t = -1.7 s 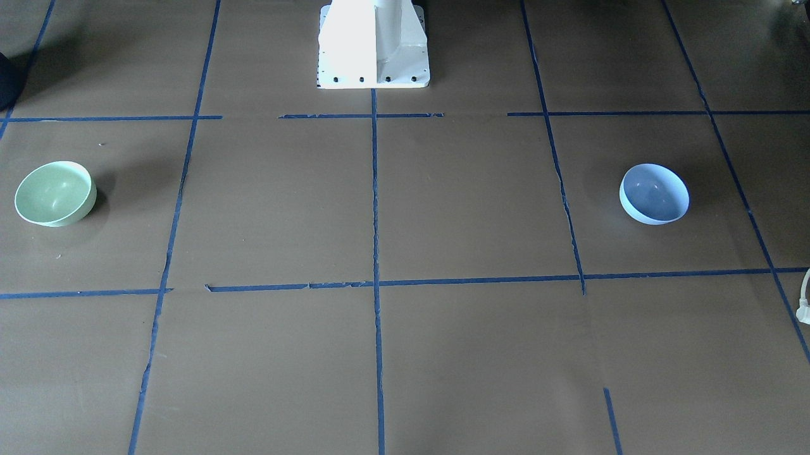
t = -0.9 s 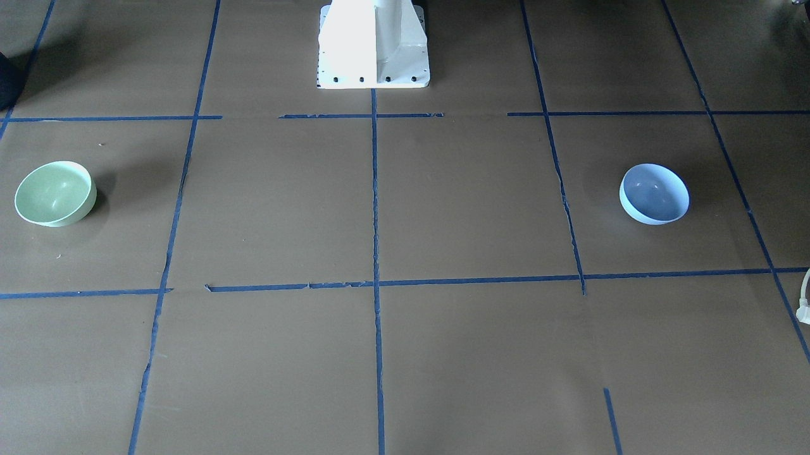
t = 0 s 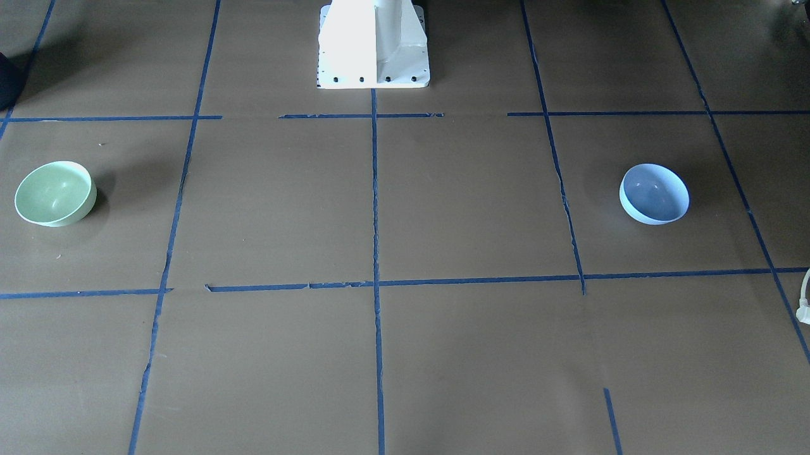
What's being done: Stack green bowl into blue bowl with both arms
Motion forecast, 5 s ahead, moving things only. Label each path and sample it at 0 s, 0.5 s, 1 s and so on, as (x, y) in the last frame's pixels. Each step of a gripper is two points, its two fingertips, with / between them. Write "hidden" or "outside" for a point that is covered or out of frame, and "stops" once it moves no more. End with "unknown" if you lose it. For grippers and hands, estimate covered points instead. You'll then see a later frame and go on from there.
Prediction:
blue bowl: (654, 195) (654, 195) (654, 195) (654, 195) (654, 195) (654, 195) (651, 190) (647, 184) (634, 182) (511, 190) (422, 198)
robot's left gripper: outside outside outside/(776, 176) (772, 191)/(730, 180) (716, 195)/(677, 192) (699, 195)/(662, 194) (681, 192)/(646, 190) (662, 188)/(657, 188) (650, 178)/(648, 178) (524, 185)/(522, 185) (422, 182)/(420, 183)

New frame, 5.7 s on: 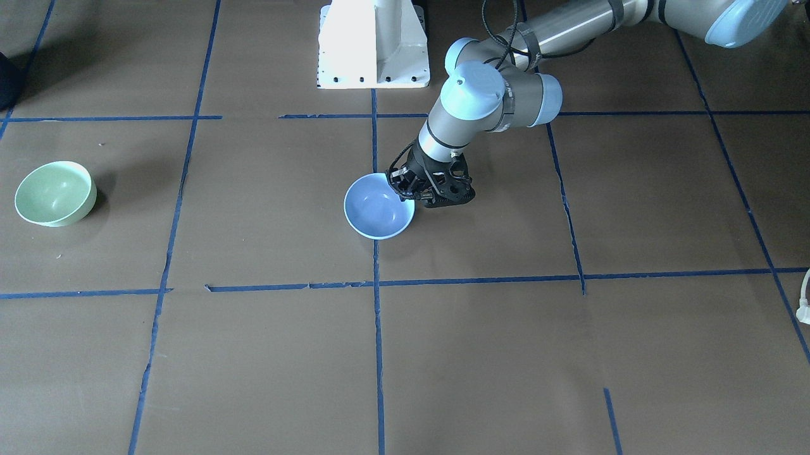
green bowl: (56, 193) (56, 193) (56, 193) (56, 193) (56, 193) (56, 193) (103, 203) (161, 212) (245, 201) (329, 189) (367, 188)
robot's left gripper: (395, 187)/(392, 187) (428, 182)/(392, 184) (487, 166)/(440, 166) (546, 154)/(496, 152) (561, 154)/(511, 151) (570, 157)/(520, 154) (574, 158)/(524, 155) (625, 171)/(573, 164) (701, 181)/(646, 174) (727, 185)/(673, 180) (778, 193)/(722, 188)
robot's right gripper: outside outside outside outside (12, 180)/outside (10, 182)/outside (6, 180)/(4, 180) (113, 206)/(111, 206) (242, 204)/(239, 204) (315, 190)/(313, 191) (337, 186)/(334, 187)

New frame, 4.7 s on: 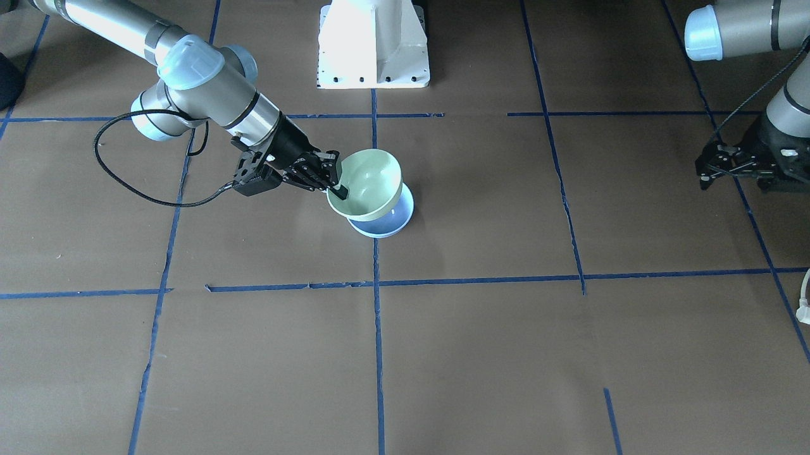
green bowl: (364, 185) (369, 190) (373, 196) stops
robot's left gripper: (749, 188)/(694, 184) (790, 194)/(733, 189) (799, 195)/(742, 190) outside/(794, 186) outside outside outside stops
robot's right gripper: (331, 187)/(328, 187) (341, 186)/(327, 189) (337, 186)/(297, 192) (275, 196)/(226, 200) (131, 207)/(71, 217) outside outside outside outside outside outside

